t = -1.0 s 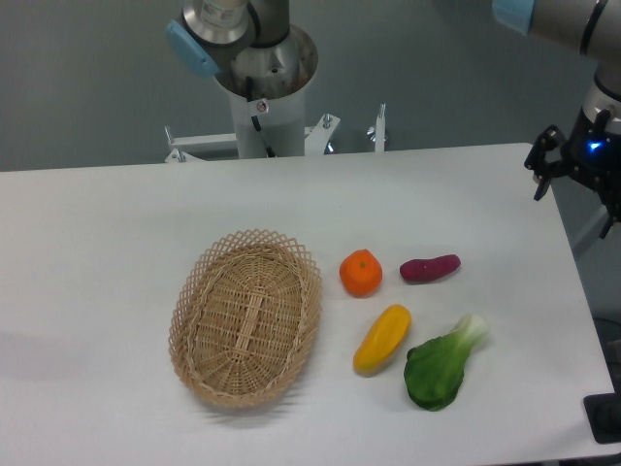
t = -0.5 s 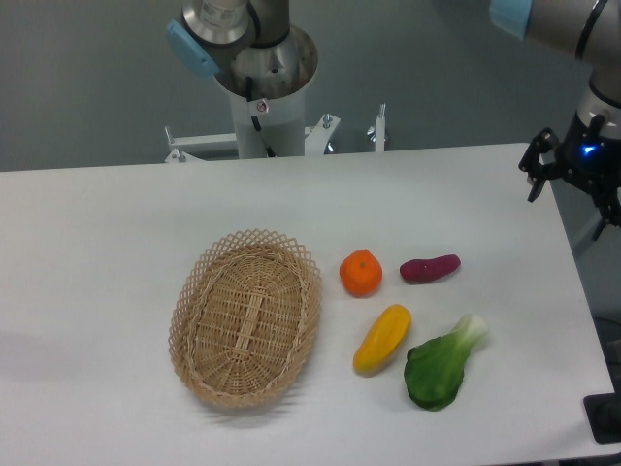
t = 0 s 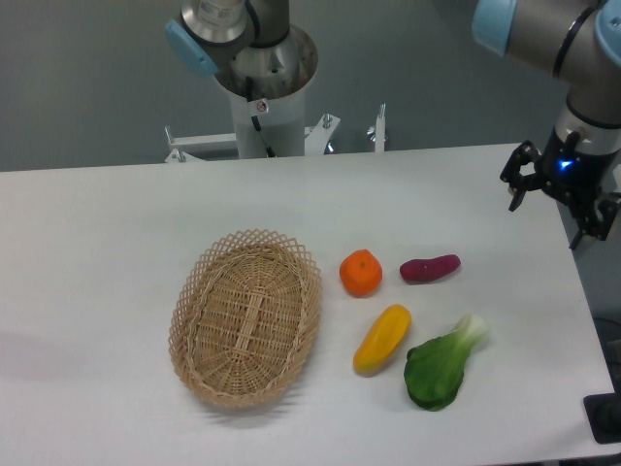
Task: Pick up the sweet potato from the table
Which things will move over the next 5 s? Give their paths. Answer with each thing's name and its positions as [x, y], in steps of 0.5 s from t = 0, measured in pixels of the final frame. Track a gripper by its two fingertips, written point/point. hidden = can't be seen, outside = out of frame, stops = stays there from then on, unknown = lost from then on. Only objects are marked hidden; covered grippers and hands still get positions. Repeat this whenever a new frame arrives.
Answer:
purple sweet potato: [430, 268] [430, 268] [430, 268] [430, 268] [430, 268] [430, 268] [440, 271] [452, 273] [464, 276] [485, 298] [491, 308]
gripper: [573, 243]/[517, 208] [544, 251]/[493, 216] [509, 281]/[464, 249] [474, 287]/[438, 253] [453, 285]/[424, 247] [445, 285]/[418, 247] [437, 278]/[425, 262] [448, 273]/[440, 263] [476, 276]/[464, 266] [501, 307]/[482, 301] [513, 307]/[493, 302]

